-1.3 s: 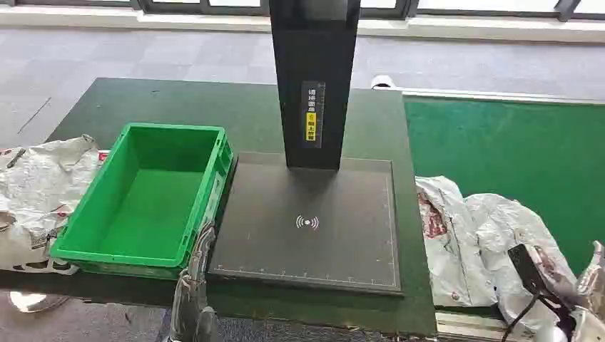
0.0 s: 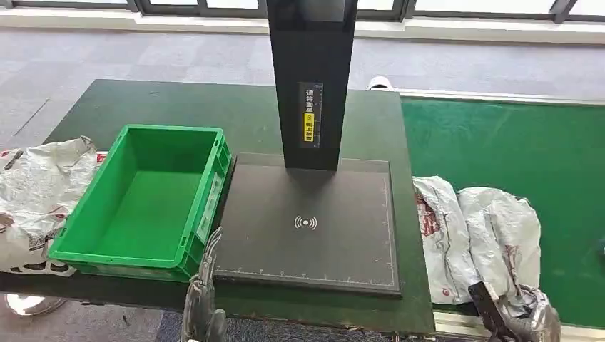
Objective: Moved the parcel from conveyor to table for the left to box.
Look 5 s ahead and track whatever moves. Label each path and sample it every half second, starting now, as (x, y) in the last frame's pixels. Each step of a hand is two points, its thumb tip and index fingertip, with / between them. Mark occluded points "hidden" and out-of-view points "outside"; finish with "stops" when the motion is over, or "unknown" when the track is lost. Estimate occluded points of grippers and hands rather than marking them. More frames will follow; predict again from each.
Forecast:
crumpled white parcel: (501, 245) (511, 216) (521, 187) (495, 173) (325, 220) (292, 231) (293, 232) (295, 234) (295, 232) (295, 230) (285, 232)
long plump white parcel: hidden hidden hidden (600, 247) (597, 246) (594, 246) (591, 247) (588, 248) (584, 250) (581, 253) (577, 255)
left robot hand: (219, 313)/(217, 230) (213, 313)/(209, 229) (206, 313)/(201, 229) (203, 312)/(197, 227) (209, 302)/(208, 221) (210, 294)/(204, 218) (209, 287)/(196, 215) (207, 280)/(188, 212) (239, 276)/(226, 222) (280, 273)/(275, 234) (298, 265)/(293, 242)
right robot hand: (503, 298)/(525, 287) (511, 285)/(538, 270) (520, 272)/(552, 252) (500, 261)/(532, 238) (367, 256)/(378, 235) (339, 260)/(355, 225) (336, 266)/(365, 214) (334, 273)/(375, 203) (336, 268)/(382, 193) (339, 260)/(389, 184) (343, 255)/(396, 178)

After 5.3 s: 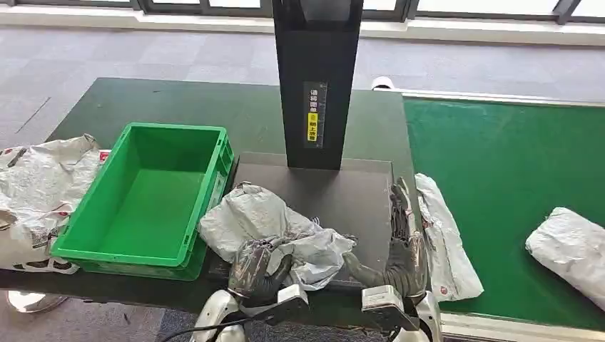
crumpled white parcel: (270, 236) (175, 235) (123, 233) (136, 229) (149, 225) (157, 225) stops
long plump white parcel: (576, 255) (572, 257) (569, 259) (565, 260) (561, 261) (557, 262) (553, 264) (548, 265) (544, 265) (540, 265) (534, 261)
left robot hand: (288, 257)/(276, 242) (158, 282)/(142, 247) (91, 287)/(69, 241) (118, 260)/(87, 218) (145, 233)/(105, 194) (147, 226)/(94, 185) (110, 251)/(40, 197) (72, 303)/(55, 199) (111, 320)/(127, 209) (118, 311)/(135, 207) (147, 301)/(146, 201)
right robot hand: (346, 255)/(401, 179) (367, 262)/(429, 190) (381, 268)/(448, 199) (385, 274)/(454, 205) (390, 281)/(460, 212) (392, 283)/(462, 214) (390, 280)/(460, 212) (448, 302)/(514, 226) (539, 304)/(603, 298) (551, 312)/(604, 302) (550, 287)/(603, 291)

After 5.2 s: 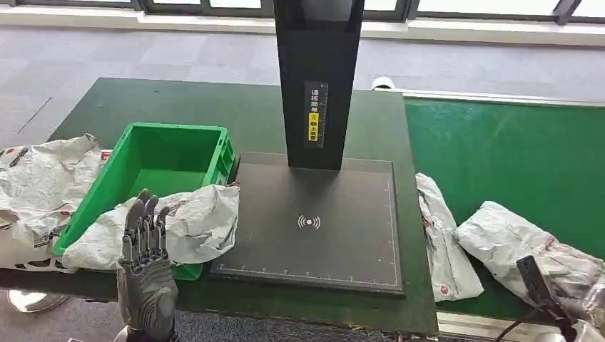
long plump white parcel: (532, 258) (521, 252) (535, 244) (502, 231) (429, 242) (374, 236) (338, 227) (316, 223) (309, 223) (313, 224) (314, 224)
left robot hand: (165, 298)/(153, 197) (201, 271)/(153, 197) (197, 266)/(138, 199) (196, 265)/(136, 199) (202, 266)/(146, 197) (216, 263)/(166, 192) (224, 261)/(176, 190) (215, 265)/(169, 192) (179, 282)/(150, 197) (192, 281)/(178, 196) (289, 265)/(276, 200)
right robot hand: (547, 269)/(601, 284) (548, 293)/(579, 298) (566, 287)/(596, 291) (539, 271)/(583, 273) (463, 252)/(498, 236) (406, 236)/(434, 216) (366, 230)/(391, 204) (339, 230)/(361, 186) (321, 240)/(354, 176) (339, 246)/(388, 170) (367, 256)/(436, 176)

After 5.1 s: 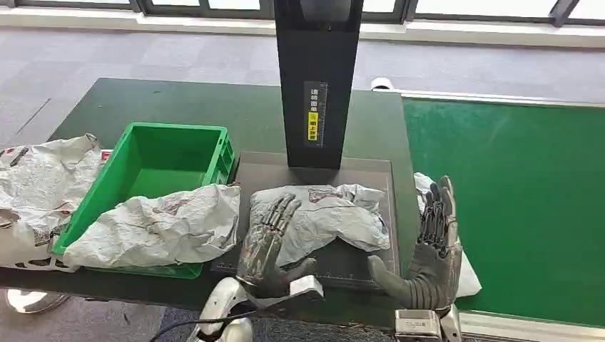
crumpled white parcel: (157, 230) (157, 230) (157, 230) (157, 230) (157, 230) (157, 230) (157, 230) (156, 228) (151, 226) (146, 223) (144, 218)
long plump white parcel: (314, 224) (316, 224) (318, 223) (319, 223) (319, 223) (319, 223) (319, 223) (300, 210) (282, 197) (274, 191) (281, 185)
left robot hand: (312, 262)/(299, 201) (324, 267)/(319, 208) (336, 273)/(340, 215) (339, 275)/(348, 219) (337, 274)/(349, 220) (337, 274)/(350, 220) (337, 273)/(350, 221) (297, 240)/(298, 208) (260, 214)/(253, 198) (250, 208)/(238, 194) (244, 204)/(230, 187)
right robot hand: (372, 259)/(446, 178) (369, 255)/(440, 172) (366, 251)/(434, 166) (364, 249)/(431, 164) (364, 249)/(430, 164) (364, 249)/(430, 164) (364, 249)/(430, 164) (349, 234)/(405, 149) (334, 225)/(382, 139) (333, 216)/(379, 129) (335, 221)/(384, 140)

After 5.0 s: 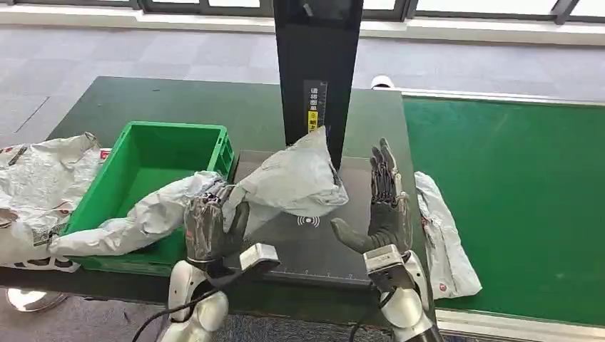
long plump white parcel: (281, 185) (304, 199) (245, 170) (187, 140) (150, 137) (155, 169) (156, 184) (151, 185) stops
left robot hand: (244, 204)/(230, 187) (256, 233)/(256, 204) (202, 187)/(192, 165) (148, 141)/(128, 126) (118, 133)/(93, 122) (133, 180)/(110, 160) (166, 214)/(125, 180) (99, 262)/(56, 199) (51, 312)/(45, 200) (101, 336)/(113, 203) (115, 336)/(125, 207)
right robot hand: (335, 221)/(384, 140) (347, 250)/(400, 156) (358, 258)/(415, 168) (369, 266)/(430, 181) (378, 272)/(441, 190) (379, 280)/(438, 196) (388, 279)/(445, 201) (421, 261)/(482, 208) (460, 251)/(521, 226) (473, 251)/(523, 236) (450, 252)/(494, 238)

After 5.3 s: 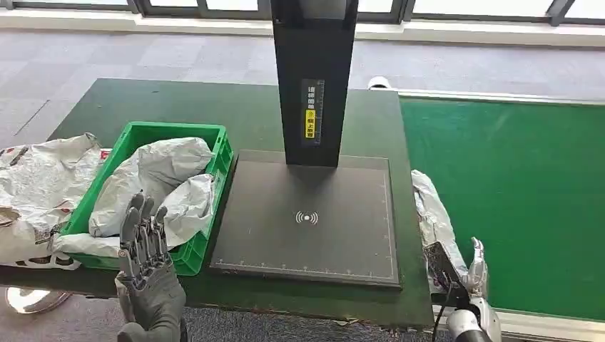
flat white parcel with red print: (438, 236) (432, 237) (436, 237) (451, 228) (444, 209) (366, 216) (285, 244) stops
left robot hand: (123, 335)/(132, 210) (121, 336)/(126, 214) (119, 337)/(121, 218) (115, 339)/(117, 222) (107, 341)/(106, 226) (105, 340)/(106, 224) (113, 333)/(125, 214) (123, 324)/(133, 210) (135, 313)/(143, 207) (166, 294)/(172, 202) (302, 295)/(285, 220)
right robot hand: (436, 252)/(476, 240) (435, 253)/(461, 244) (441, 258)/(458, 250) (473, 263)/(488, 253) (486, 251)/(498, 238) (405, 242)/(411, 229) (327, 250)/(329, 238) (321, 255)/(333, 229) (317, 262)/(350, 203) (331, 255)/(370, 196) (362, 243)/(407, 184)

